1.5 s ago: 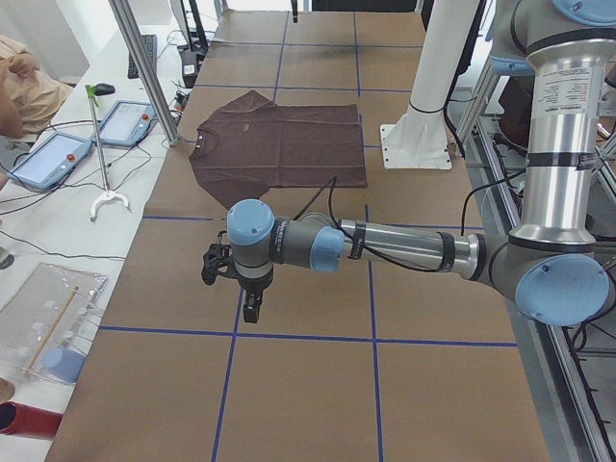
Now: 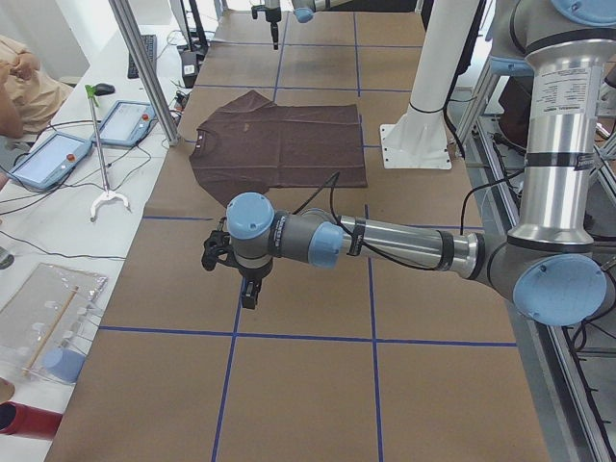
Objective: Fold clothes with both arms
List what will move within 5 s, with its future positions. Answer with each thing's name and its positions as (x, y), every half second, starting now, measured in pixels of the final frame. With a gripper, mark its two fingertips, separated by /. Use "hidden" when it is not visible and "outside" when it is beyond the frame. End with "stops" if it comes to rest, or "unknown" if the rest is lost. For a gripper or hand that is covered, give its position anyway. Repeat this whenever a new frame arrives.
robot's right gripper: (278, 50)/(277, 43) (258, 76)/(260, 68) (249, 87)/(254, 80) (250, 92)/(253, 87) (250, 93)/(254, 88) (251, 92)/(253, 90) (251, 93)/(254, 88) (252, 94)/(255, 89) (253, 93)/(254, 91) (250, 94)/(251, 94) (248, 110)/(249, 110)

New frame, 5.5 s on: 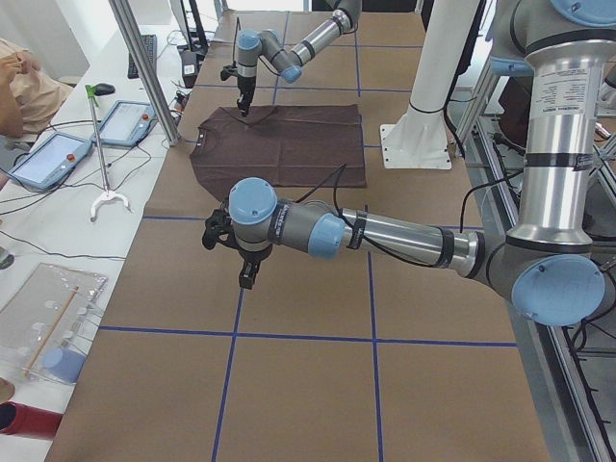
robot's left gripper: (250, 281)/(261, 249) (247, 254)/(261, 225) (242, 226)/(251, 199) (235, 204)/(240, 180) (231, 208)/(233, 187) (233, 213)/(234, 197) (232, 214)/(233, 201) stops
robot's right gripper: (245, 116)/(246, 115) (240, 111)/(248, 104) (252, 89)/(260, 84) (270, 66)/(275, 62) (278, 56)/(282, 53) stops

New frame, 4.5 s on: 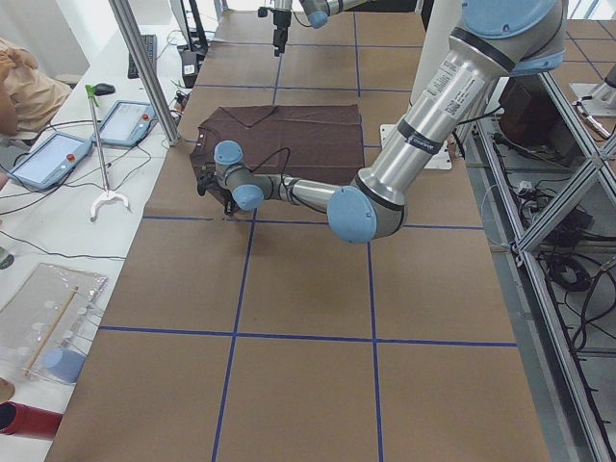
robot's left gripper: (231, 214)/(232, 204) (231, 213)/(232, 205) (231, 205)/(231, 205) (230, 188)/(230, 187) (245, 157)/(245, 157) (251, 153)/(251, 153) (248, 150)/(248, 149) (252, 144)/(250, 137) (267, 132)/(266, 118) (283, 134)/(281, 119) (285, 141)/(282, 124)
robot's right gripper: (277, 57)/(282, 54) (278, 58)/(283, 55) (278, 59)/(283, 55) (278, 59)/(283, 55) (278, 60)/(283, 56) (278, 60)/(283, 57) (279, 60)/(284, 57) (283, 63)/(289, 60) (312, 81)/(318, 77) (342, 105)/(349, 100) (356, 112)/(362, 106)

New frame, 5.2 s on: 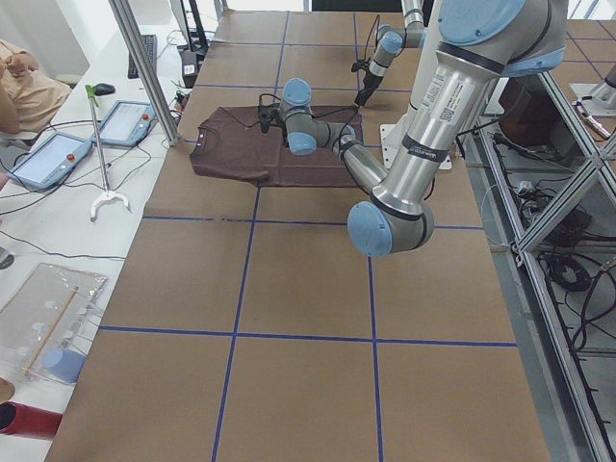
robot's left gripper: (285, 143)/(281, 125) (285, 144)/(282, 126) (286, 144)/(282, 126) (287, 141)/(283, 123) (321, 145)/(316, 130) (344, 170)/(338, 157) (359, 186)/(352, 174) (367, 189)/(361, 178) stops

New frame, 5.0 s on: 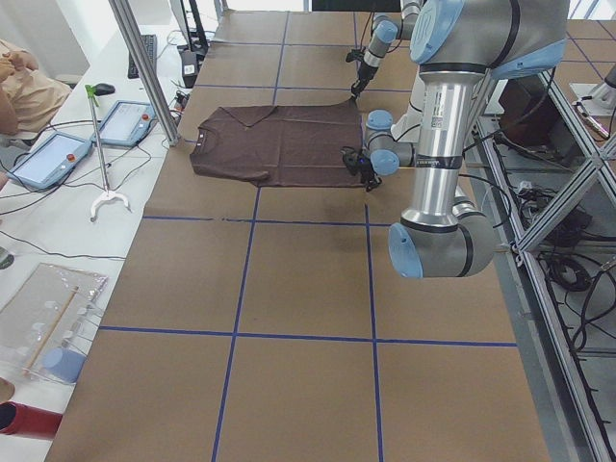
dark brown T-shirt: (279, 145) (279, 145) (280, 144) (293, 141) (296, 139) (286, 141) (274, 143) (270, 143) (267, 143) stops
robot's left gripper: (367, 190)/(362, 182) (363, 182)/(362, 181) (361, 176)/(361, 176) (377, 158)/(377, 158) (377, 145)/(377, 145) (329, 147)/(329, 146) (283, 157)/(282, 156) (253, 168)/(253, 167) (242, 178)/(241, 178) stops
robot's right gripper: (352, 101)/(352, 101) (352, 102)/(352, 101) (352, 101)/(353, 101) (363, 89)/(364, 89) (365, 75)/(365, 74) (331, 81)/(332, 81) (289, 86)/(289, 86) (265, 91)/(265, 90) (254, 95)/(255, 95) (250, 99)/(250, 98) (246, 102)/(248, 101)

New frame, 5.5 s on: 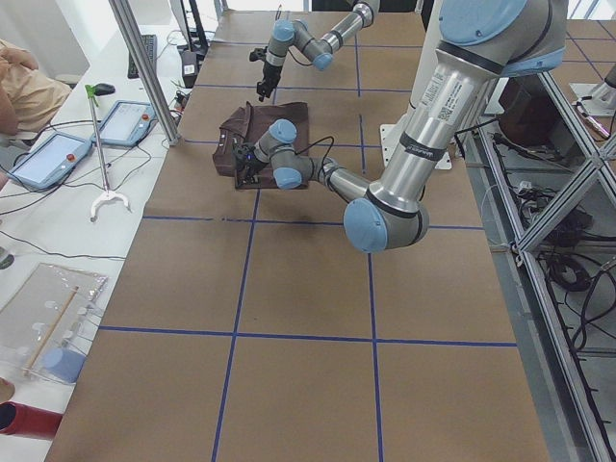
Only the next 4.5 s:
dark brown T-shirt: (264, 144) (264, 144) (264, 144) (269, 143) (280, 140) (290, 137) (311, 133) (330, 129) stops
robot's left gripper: (241, 182)/(239, 172) (242, 183)/(239, 172) (242, 183)/(239, 171) (242, 181)/(240, 169) (242, 180)/(239, 169) (243, 172)/(241, 161) (253, 155)/(250, 143) (288, 139)/(285, 126) (317, 159)/(308, 139) (322, 170)/(313, 153)
robot's right gripper: (259, 101)/(266, 98) (289, 103)/(296, 99) (297, 106)/(304, 102) (300, 108)/(306, 104) (306, 107)/(306, 107) (337, 99)/(337, 99) (384, 93)/(385, 92) (371, 90)/(378, 85) (333, 79)/(345, 77) (325, 82)/(337, 80)

